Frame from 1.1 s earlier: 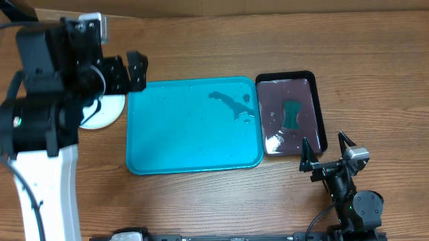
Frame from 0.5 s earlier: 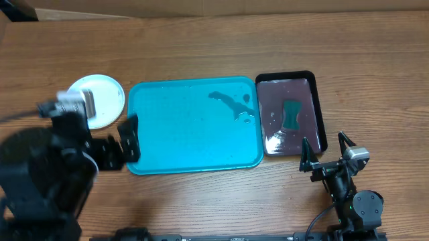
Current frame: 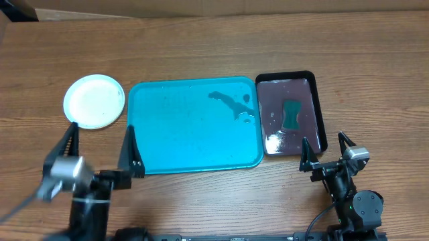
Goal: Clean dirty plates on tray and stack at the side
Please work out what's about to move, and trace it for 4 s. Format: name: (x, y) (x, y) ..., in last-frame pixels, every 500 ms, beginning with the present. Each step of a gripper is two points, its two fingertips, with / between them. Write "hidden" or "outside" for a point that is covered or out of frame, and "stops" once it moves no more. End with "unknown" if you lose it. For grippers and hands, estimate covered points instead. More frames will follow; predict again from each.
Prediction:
robot's left gripper: (77, 122)/(128, 125) (85, 134)/(133, 140) (110, 132)/(146, 132) (119, 142)/(154, 140) stops

